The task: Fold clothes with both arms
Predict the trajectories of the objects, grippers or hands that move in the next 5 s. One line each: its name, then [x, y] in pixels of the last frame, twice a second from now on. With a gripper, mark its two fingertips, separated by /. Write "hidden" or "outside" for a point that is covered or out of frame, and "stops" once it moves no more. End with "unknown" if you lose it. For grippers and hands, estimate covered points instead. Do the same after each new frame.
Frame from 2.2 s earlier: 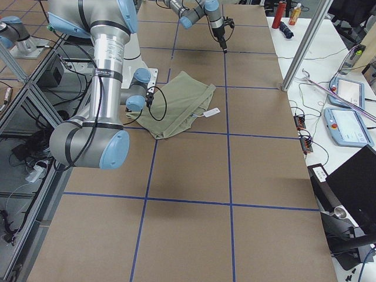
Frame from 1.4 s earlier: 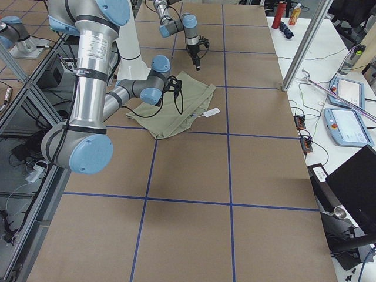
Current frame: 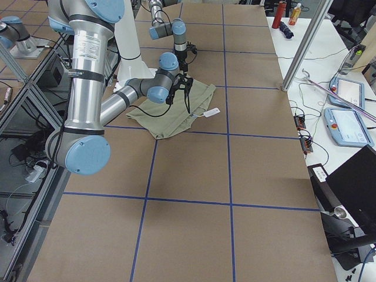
olive green shirt: [173, 106] [174, 105] [175, 104] [176, 103] [192, 96] [209, 89] [215, 88] stops
robot's left gripper: [181, 71]/[185, 77] [180, 73]/[183, 77] [182, 76]/[182, 76] [191, 72]/[191, 72] [210, 69]/[211, 69] [233, 64]/[233, 65] [248, 71]/[248, 71] [253, 66]/[254, 71] [249, 54]/[250, 61] [230, 38]/[229, 44] [214, 36]/[212, 42]
robot's right gripper: [177, 89]/[172, 103] [177, 89]/[172, 103] [177, 89]/[172, 103] [178, 89]/[173, 103] [179, 89]/[174, 103] [180, 89]/[175, 103] [180, 90]/[175, 104] [182, 90]/[177, 104] [190, 89]/[187, 101] [189, 84]/[189, 94] [183, 92]/[185, 101]

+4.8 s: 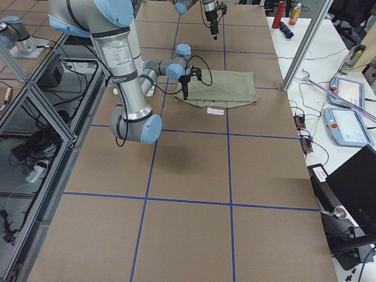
robot's left gripper: [218, 34]/[217, 40] [212, 37]/[210, 42] [211, 37]/[210, 43] [211, 38]/[210, 43] [209, 40]/[208, 45] stops
robot's right gripper: [184, 90]/[186, 99] [182, 93]/[184, 102] [182, 95]/[184, 104] [182, 97]/[183, 106] [182, 101]/[183, 110] [182, 98]/[184, 107] [191, 92]/[194, 101] [193, 95]/[196, 104] [193, 97]/[196, 105] [193, 100]/[196, 109] [192, 105]/[195, 114]

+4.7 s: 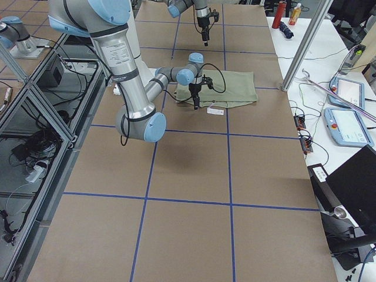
robot's right gripper: [193, 101]/[196, 110] [192, 106]/[194, 115] [198, 99]/[201, 108] [207, 95]/[210, 103] [211, 98]/[214, 106] [211, 99]/[214, 107] [211, 101]/[214, 110] [215, 107]/[218, 115] [220, 102]/[224, 110] [230, 98]/[234, 107] [234, 98]/[239, 106]

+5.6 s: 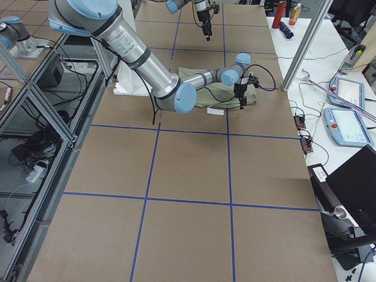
robot's left gripper: [211, 37]/[209, 42] [211, 37]/[208, 42] [210, 37]/[208, 42] [202, 41]/[202, 44] [186, 54]/[188, 56] [177, 65]/[180, 69] [179, 67]/[183, 72] [180, 69]/[183, 74] [181, 71]/[183, 75] [182, 72]/[184, 74] [181, 72]/[181, 72]
robot's right gripper: [237, 101]/[242, 109] [240, 104]/[245, 113] [240, 103]/[246, 112] [228, 98]/[232, 107] [207, 86]/[209, 98] [196, 81]/[196, 93] [194, 82]/[195, 94] [194, 82]/[195, 94] [194, 83]/[194, 95] [193, 83]/[193, 95] [187, 84]/[187, 95]

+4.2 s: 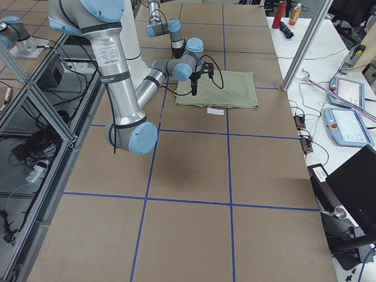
robot's left gripper: [182, 72]/[184, 74] [182, 72]/[182, 73] [181, 72]/[181, 72] [180, 72]/[180, 72] [180, 72]/[180, 72] [180, 72]/[180, 72] [180, 72]/[180, 72] [180, 72]/[180, 72] [180, 72]/[180, 72] [180, 72]/[180, 72] [174, 69]/[174, 69]
robot's right gripper: [193, 83]/[194, 95] [191, 84]/[191, 95] [184, 84]/[182, 95] [179, 85]/[172, 94] [180, 90]/[171, 99] [181, 93]/[173, 101] [182, 94]/[173, 102] [181, 95]/[173, 102] [179, 98]/[177, 99] [178, 95]/[178, 96] [176, 89]/[175, 89]

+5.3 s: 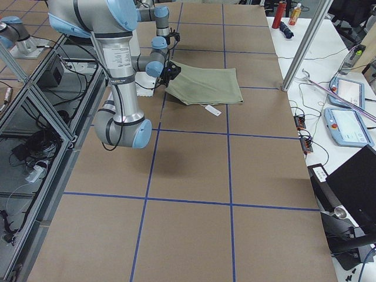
robot's left gripper: [165, 63]/[165, 64] [162, 59]/[162, 60] [177, 59]/[177, 59] [195, 62]/[195, 62] [206, 66]/[206, 67] [219, 64]/[220, 65] [229, 52]/[235, 58] [235, 39]/[239, 45] [233, 12]/[232, 18] outside/[219, 3] outside/[216, 2]
robot's right gripper: [165, 85]/[165, 85] [160, 81]/[159, 81] [182, 77]/[182, 78] [203, 83]/[202, 84] [212, 84]/[211, 85] [220, 88]/[219, 89] [234, 87]/[226, 94] [246, 95]/[239, 105] [251, 130]/[251, 144] [229, 169]/[233, 187] [220, 175]/[224, 195]

